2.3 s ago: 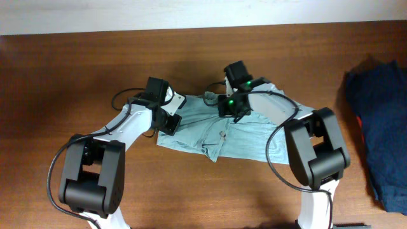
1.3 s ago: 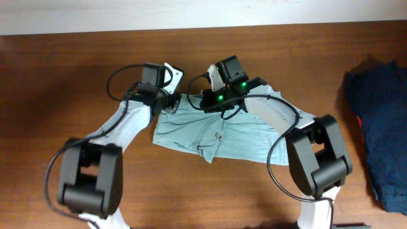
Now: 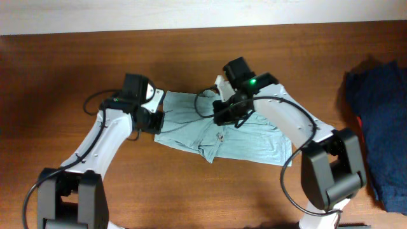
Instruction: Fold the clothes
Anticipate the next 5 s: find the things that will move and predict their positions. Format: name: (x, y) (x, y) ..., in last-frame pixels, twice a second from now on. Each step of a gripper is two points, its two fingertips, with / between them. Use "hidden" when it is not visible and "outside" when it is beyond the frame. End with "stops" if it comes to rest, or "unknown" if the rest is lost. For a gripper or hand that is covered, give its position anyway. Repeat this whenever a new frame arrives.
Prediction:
light blue shirt: (226, 127) (229, 127) (233, 130) (233, 130) (233, 130) (233, 130) (233, 131) (233, 132) (219, 134) (200, 134) (185, 134)
robot's left gripper: (153, 123)/(159, 124) (155, 134)/(160, 135) (146, 135)/(159, 137) (139, 122)/(156, 124) (128, 117)/(147, 117) (128, 116)/(147, 117) (128, 118)/(147, 118) (128, 120)/(146, 120) (81, 101)/(104, 98) (74, 103)/(98, 100) (79, 105)/(103, 102)
robot's right gripper: (212, 122)/(212, 122) (202, 155)/(202, 155) (209, 160)/(211, 160) (229, 106)/(245, 105) (299, 107)/(315, 116) (286, 120)/(298, 129) (270, 115)/(277, 122) (279, 124)/(280, 124) (262, 127)/(262, 128) (199, 123)/(199, 123) (154, 120)/(172, 116)

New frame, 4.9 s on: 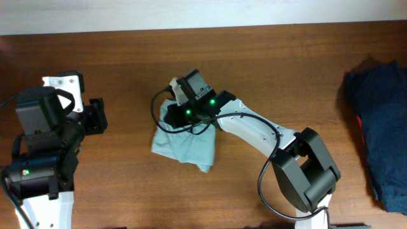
light blue shirt: (185, 134) (183, 134) (183, 134) (183, 130) (183, 130) (183, 130) (182, 131) (178, 135) (174, 139) stops
robot's left gripper: (78, 104)/(102, 102) (83, 108)/(106, 105) (83, 107)/(106, 104) (83, 107)/(106, 105) (83, 107)/(106, 105) (84, 108)/(107, 105) (84, 109)/(107, 106) (84, 109)/(107, 106) (84, 109)/(107, 106) (84, 109)/(107, 106) (95, 111)/(116, 110)
robot's right gripper: (162, 120)/(167, 119) (167, 114)/(184, 112) (202, 122)/(203, 122) (170, 95)/(170, 95) (202, 128)/(202, 128) (156, 149)/(156, 149) (197, 123)/(197, 123) (164, 156)/(164, 156) (185, 143)/(185, 142) (161, 147)/(161, 147) (178, 110)/(178, 110)

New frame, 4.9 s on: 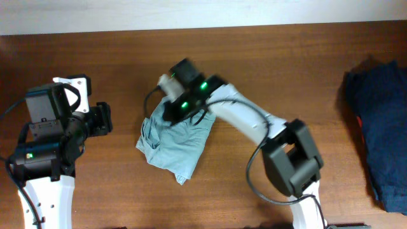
light blue shirt: (176, 139) (165, 139) (154, 140) stops
robot's left gripper: (85, 111)/(108, 108) (161, 125)/(163, 126) (133, 143)/(133, 143) (116, 127)/(121, 127) (151, 118)/(154, 118) (146, 108)/(158, 111) (134, 105)/(147, 108) (133, 144)/(133, 144) (109, 143)/(120, 142) (117, 125)/(138, 122) (116, 127)/(136, 125)
robot's right gripper: (161, 120)/(161, 120) (216, 110)/(216, 110) (219, 110)/(219, 110) (196, 111)/(196, 111) (172, 131)/(172, 131) (189, 136)/(189, 136) (212, 130)/(212, 130) (215, 117)/(215, 117) (214, 115)/(214, 115) (215, 117)/(215, 117) (216, 119)/(216, 118)

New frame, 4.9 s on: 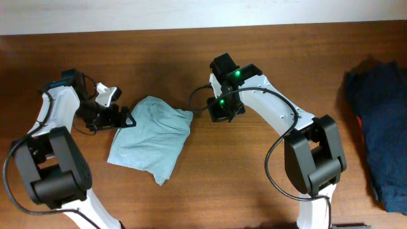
light blue shirt: (151, 139) (162, 141) (173, 143) (150, 124) (119, 112) (82, 114) (65, 116) (65, 116) (65, 120) (66, 129) (67, 130)
robot's left gripper: (113, 125)/(134, 123) (127, 128)/(145, 125) (159, 131)/(160, 130) (151, 117)/(152, 117) (94, 111)/(94, 110) (58, 120)/(59, 120) (14, 138)/(44, 124) (44, 113)/(44, 113) (89, 117)/(89, 117) (90, 136)/(93, 135) (65, 118)/(65, 118)
robot's right gripper: (216, 118)/(216, 118) (222, 118)/(222, 118) (224, 119)/(224, 119) (225, 120)/(225, 120) (225, 121)/(225, 121) (225, 121)/(225, 121) (222, 121)/(229, 120) stops

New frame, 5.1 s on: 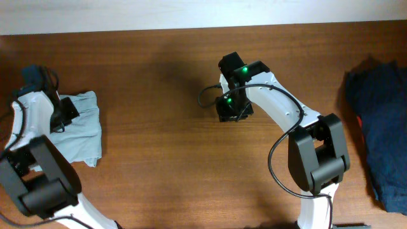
light blue shirt: (67, 130) (66, 124) (67, 116) (77, 118) stops
robot's left gripper: (63, 123)/(63, 123) (65, 113)/(65, 113) (68, 107)/(78, 105) (57, 84)/(79, 82) (63, 135)/(103, 133) (66, 140)/(110, 137) stops
robot's right gripper: (220, 120)/(229, 119) (221, 120)/(229, 119) (222, 122)/(231, 121) (255, 68)/(271, 68) (312, 115)/(338, 111) (320, 143)/(368, 136) (325, 143)/(375, 136) (309, 142)/(352, 138) (283, 158)/(315, 155) (280, 160)/(311, 158) (280, 160)/(311, 158)

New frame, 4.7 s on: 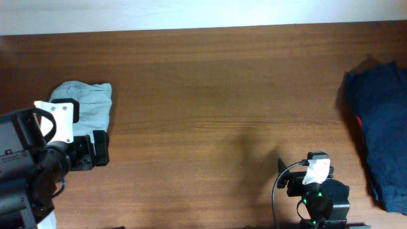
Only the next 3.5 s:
robot's left gripper: (67, 140)/(110, 137) (72, 136)/(115, 136) (95, 148)/(134, 152) (111, 158)/(145, 164) (114, 155)/(147, 162) stops

